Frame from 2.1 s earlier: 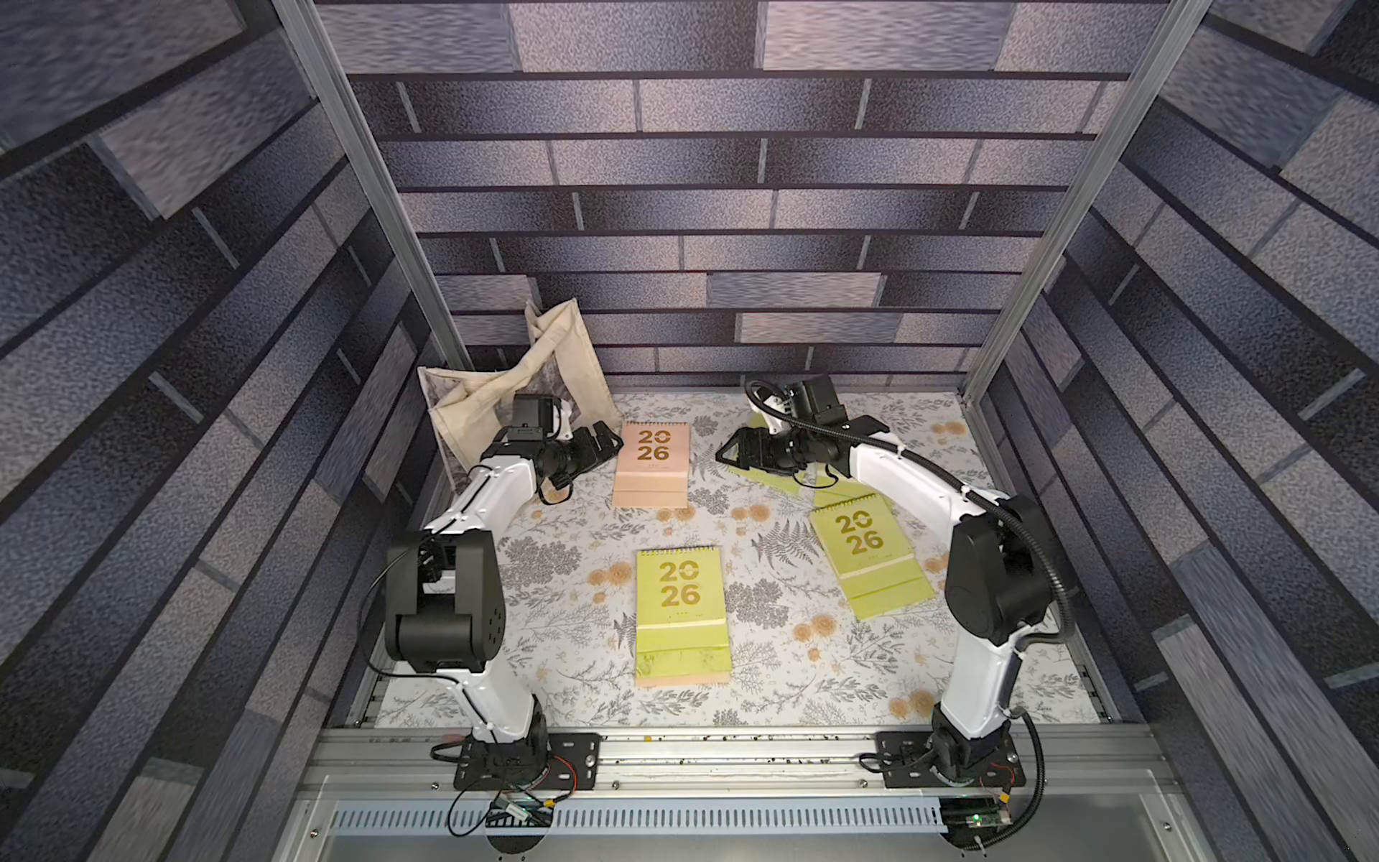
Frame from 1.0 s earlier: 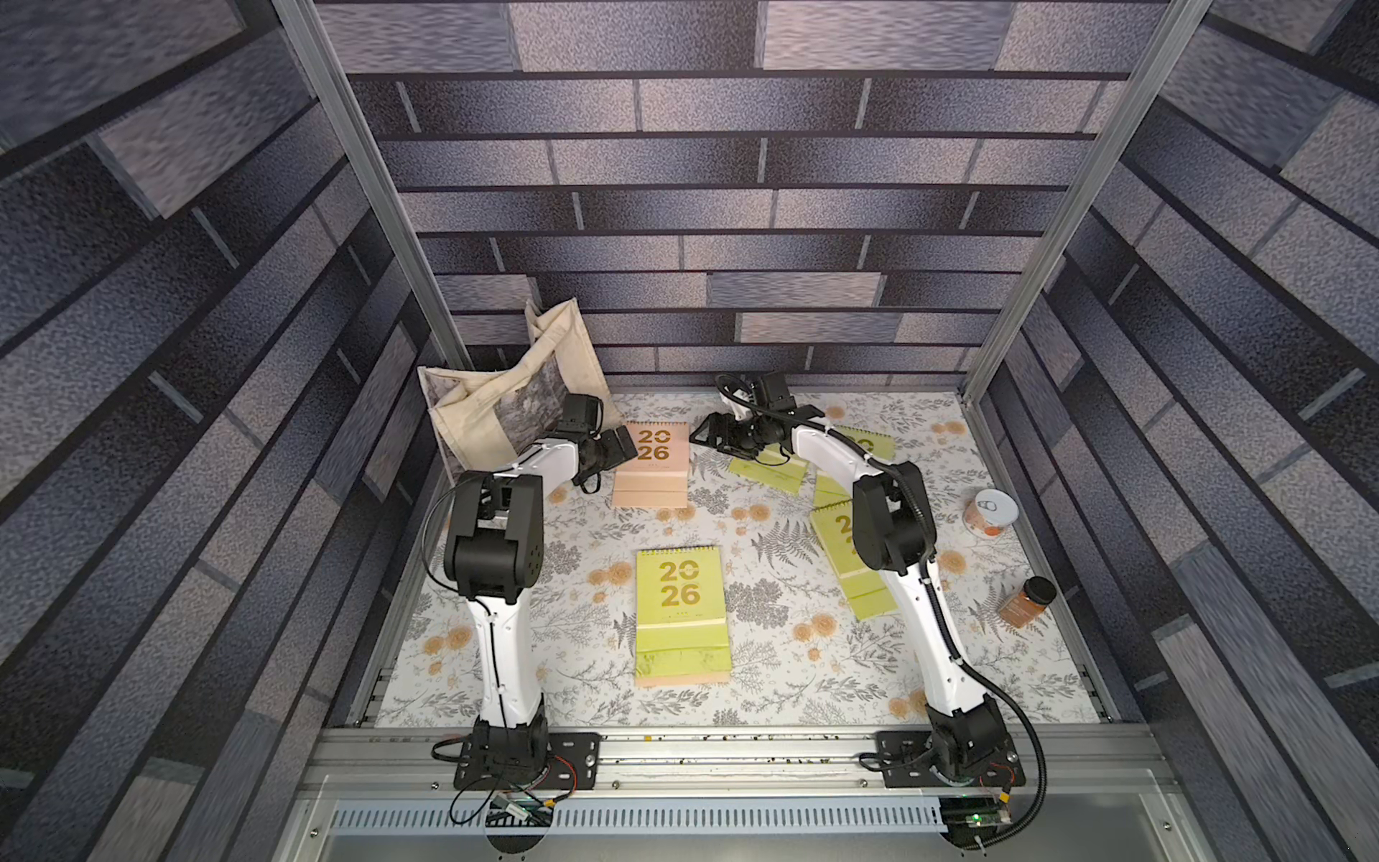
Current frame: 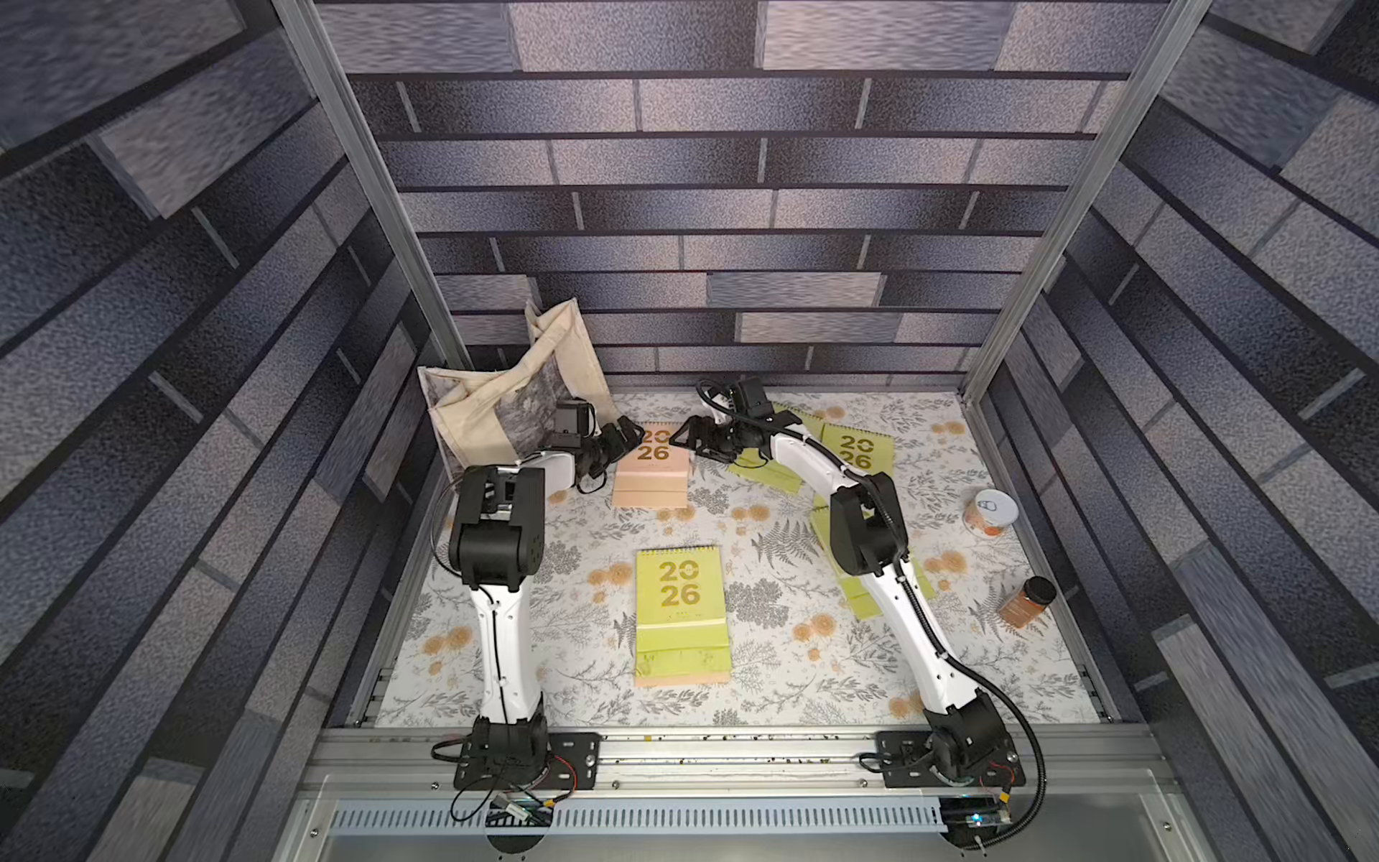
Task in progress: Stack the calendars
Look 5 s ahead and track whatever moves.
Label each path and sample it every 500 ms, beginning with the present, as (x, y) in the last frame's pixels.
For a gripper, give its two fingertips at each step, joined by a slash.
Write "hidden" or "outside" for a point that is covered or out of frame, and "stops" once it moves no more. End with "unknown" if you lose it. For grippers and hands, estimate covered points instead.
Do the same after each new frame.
pink 2026 desk calendar: (653, 463) (658, 464) (663, 465) (666, 459) (670, 462) (671, 461) (668, 458) (666, 456) (663, 449) (672, 465) (684, 472)
robot's left gripper: (614, 456)/(643, 432) (623, 456)/(650, 434) (625, 455)/(648, 429) (630, 437)/(652, 412) (650, 452)/(668, 428) (647, 452)/(658, 435) (648, 449)/(650, 446) (639, 434)/(641, 431) (636, 443)/(638, 441) (645, 451)/(647, 450) (656, 457)/(657, 457)
robot's right gripper: (671, 441)/(696, 452) (669, 440)/(693, 452) (672, 437)/(693, 450) (672, 437)/(693, 450) (673, 437)/(693, 450) (672, 438)/(693, 450) (673, 439)/(694, 452) (696, 443)/(718, 455) (727, 429)/(741, 435) (710, 474)/(717, 474) (709, 464)/(711, 459)

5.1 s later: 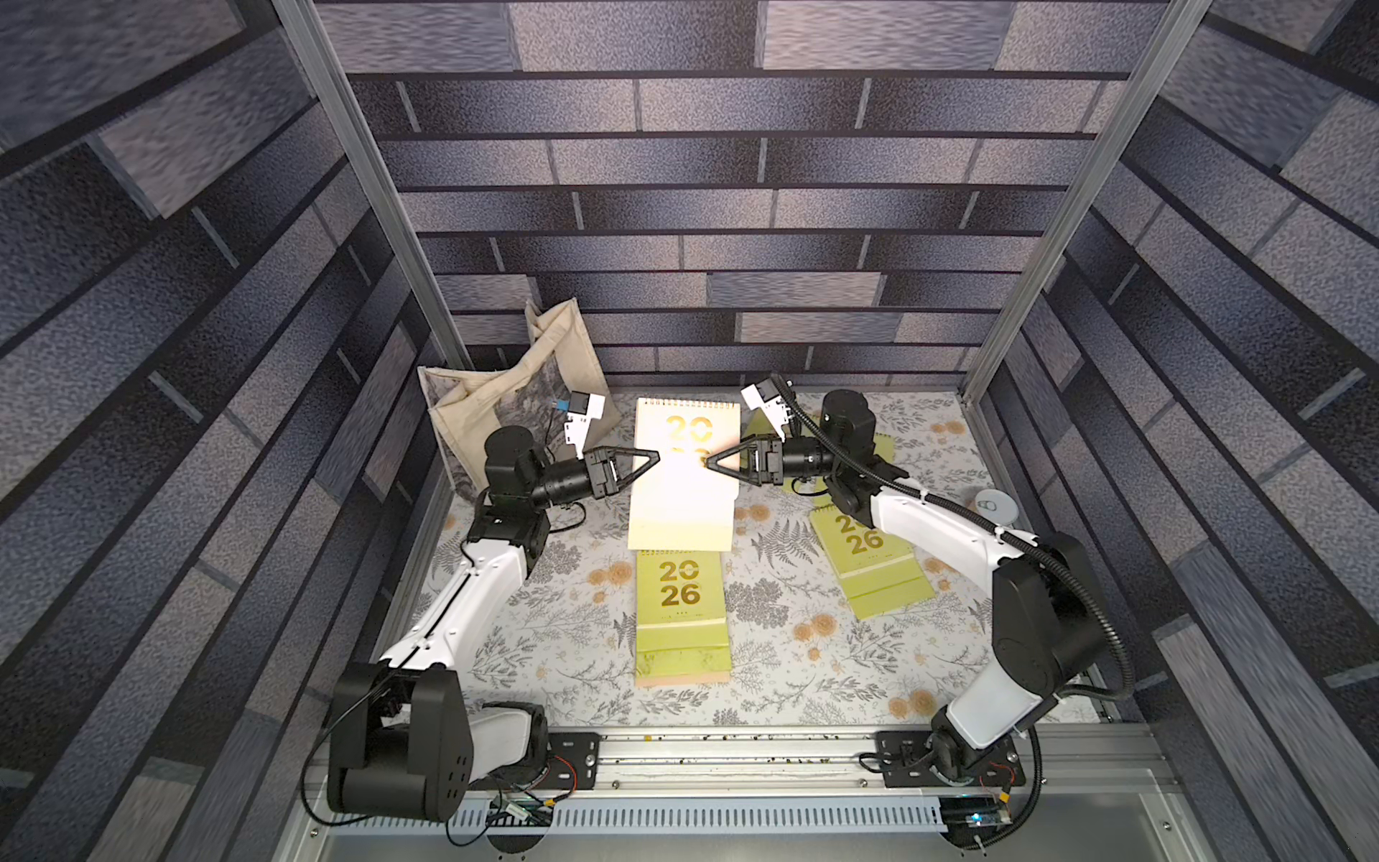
pink 2026 desk calendar: (685, 472) (687, 472) (690, 478) (693, 484) (694, 487) (694, 487) (693, 496) (690, 541) (681, 590) (681, 599) (677, 606)
robot's left gripper: (656, 456)/(657, 456) (659, 454)/(660, 454) (653, 451)/(660, 452) (661, 458)/(665, 458) (668, 460)/(669, 460) (664, 457)/(665, 458) (668, 460)/(669, 461) (616, 449)/(629, 447) stops
robot's right gripper: (710, 461)/(711, 457) (713, 452)/(713, 451) (717, 459)/(717, 459) (718, 464)/(718, 463) (719, 468)/(716, 467) (731, 459)/(727, 456) (718, 464)/(717, 463) (712, 519)/(712, 520) (701, 560)/(703, 562) (696, 567)/(699, 569) (690, 573)/(693, 575)

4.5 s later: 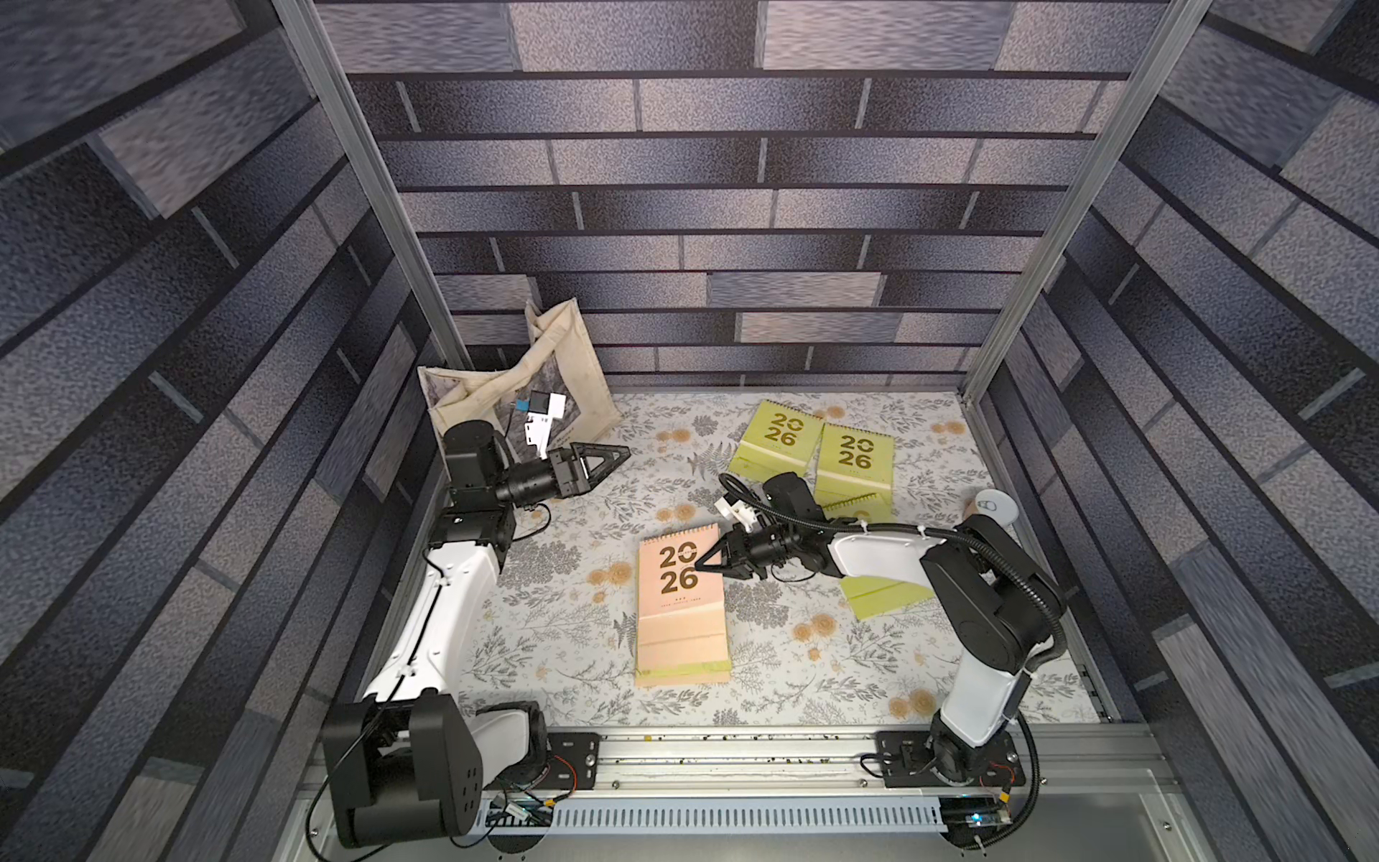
robot's left gripper: (612, 456)/(627, 452) (613, 456)/(628, 451) (613, 455)/(627, 451) (613, 455)/(627, 451) (613, 456)/(628, 451) (613, 456)/(628, 451) (675, 444)/(699, 433) (772, 488)/(806, 473) (804, 523)/(841, 505) (805, 540)/(842, 517) (809, 545)/(844, 520)
robot's right gripper: (696, 567)/(699, 569) (690, 573)/(693, 575) (690, 574)/(693, 576) (696, 579)/(709, 585) (702, 574)/(717, 579) (722, 565)/(742, 569) (788, 499)/(820, 509) (865, 486)/(898, 504) (877, 498)/(910, 518) stops

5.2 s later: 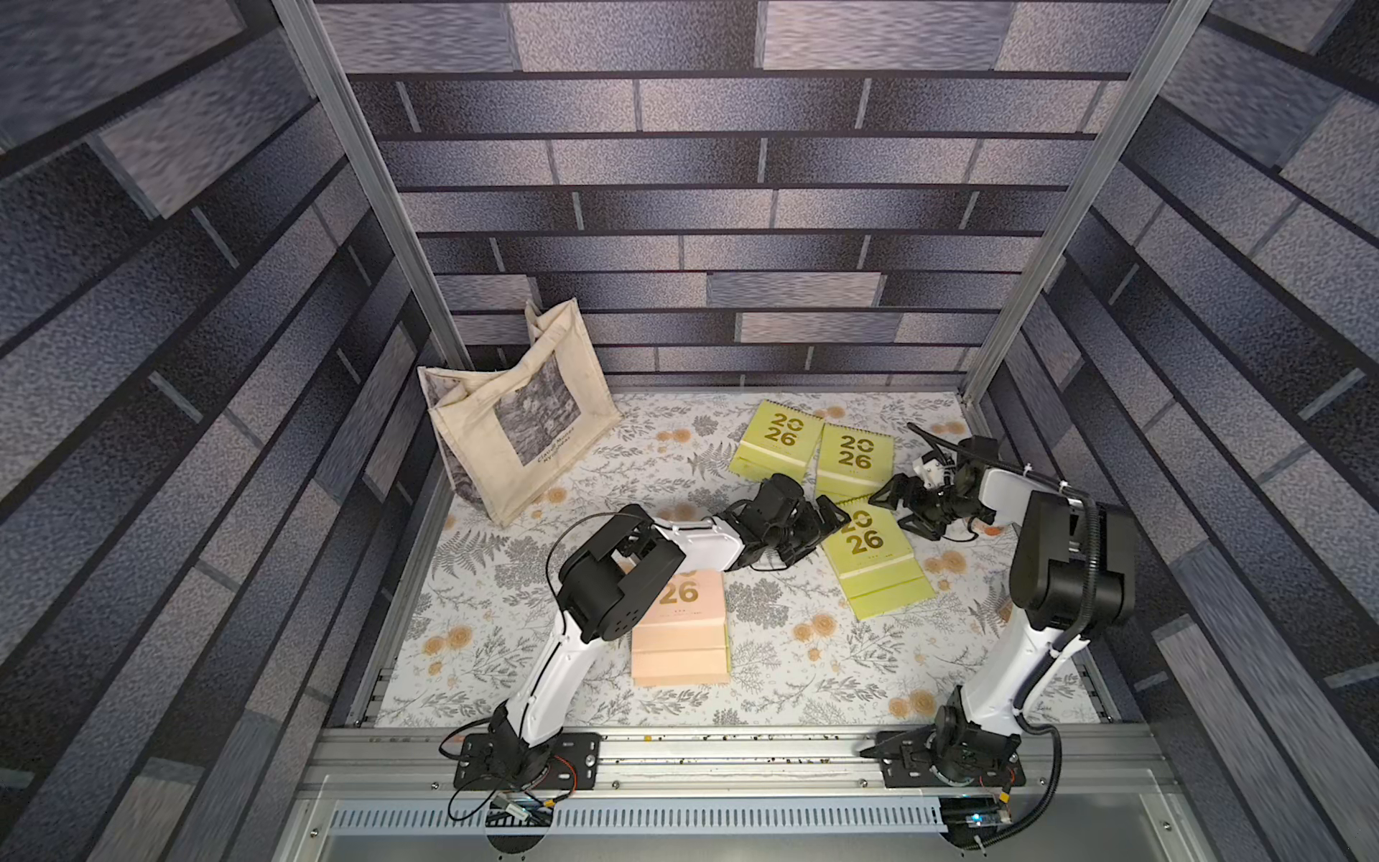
green 2026 desk calendar: (870, 554) (870, 554) (866, 556) (866, 556) (801, 514) (725, 470) (682, 489) stops
robot's left gripper: (815, 546)/(849, 519) (822, 542)/(854, 516) (828, 540)/(849, 521) (837, 532)/(840, 529) (783, 463)/(786, 460) (691, 443)/(693, 442) (649, 454)/(650, 454) stops
robot's right gripper: (873, 501)/(900, 524) (866, 502)/(890, 525) (860, 508)/(884, 530) (859, 509)/(883, 532) (878, 458)/(903, 477) (840, 417)/(856, 430) (778, 437)/(786, 433) (739, 457)/(743, 449) (717, 464)/(721, 459) (704, 461)/(704, 458) (703, 459)/(703, 459)

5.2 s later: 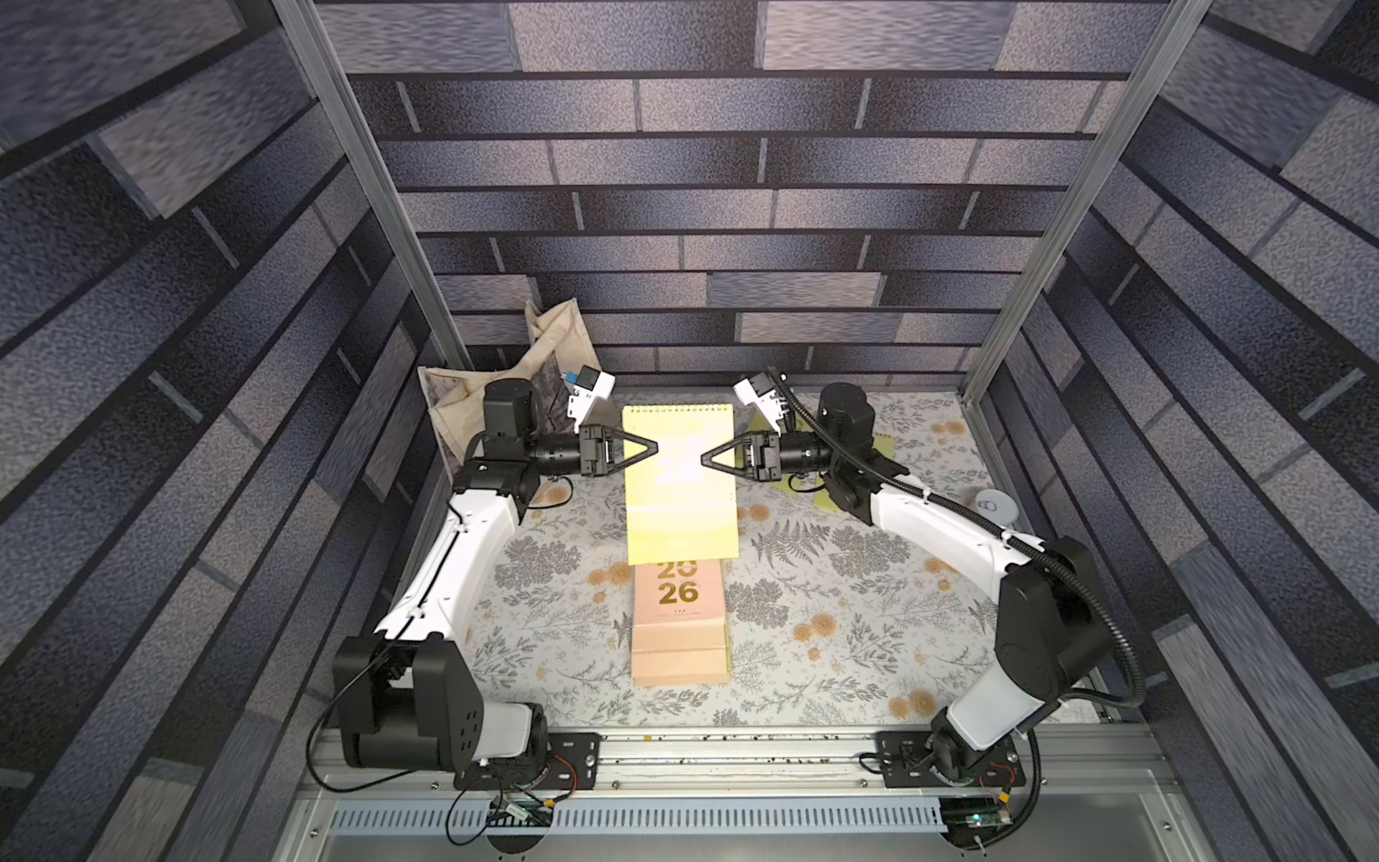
green 2026 desk calendar: (681, 483) (679, 489) (687, 532) (680, 565) (678, 591) (677, 601) stops
robot's left gripper: (656, 448)/(656, 447) (646, 445)/(653, 439) (605, 447)/(619, 430) (606, 454)/(620, 435) (608, 458)/(620, 439) (609, 458)/(621, 440) (610, 458)/(621, 440) (611, 458)/(622, 440) (611, 459)/(622, 441) (611, 459)/(623, 441) (621, 465)/(636, 445)
robot's right gripper: (701, 460)/(701, 460) (699, 467)/(699, 466) (705, 511)/(706, 512) (694, 540)/(696, 541) (688, 570)/(691, 572) (689, 573)/(692, 575) (697, 581)/(706, 585) (696, 576)/(714, 582) (701, 575)/(722, 580) (700, 569)/(723, 573) (710, 569)/(735, 571)

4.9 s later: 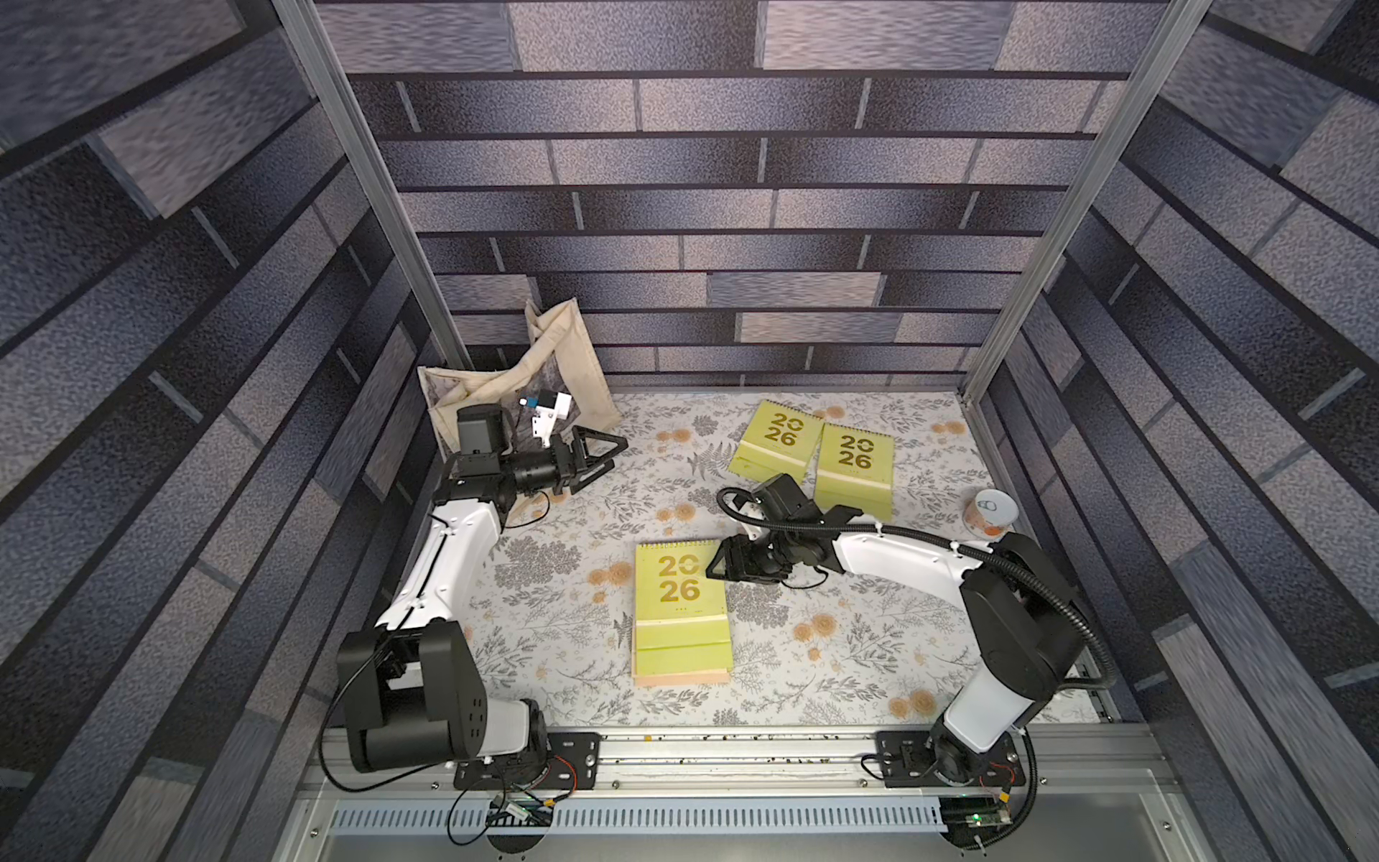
robot's left gripper: (615, 463)/(627, 444) (670, 432)/(697, 415) (754, 415)/(785, 400) (794, 448)/(826, 432) (797, 455)/(829, 439) (799, 461)/(830, 443) (810, 465)/(841, 446) (814, 470)/(847, 452) (816, 470)/(850, 452) (827, 476)/(859, 455) (831, 468)/(863, 447)
robot's right gripper: (708, 573)/(732, 576) (766, 497)/(794, 503) (845, 447)/(875, 461) (866, 451)/(899, 471) (871, 457)/(903, 478) (867, 452)/(900, 471) (863, 451)/(894, 470) (861, 453)/(891, 472) stops

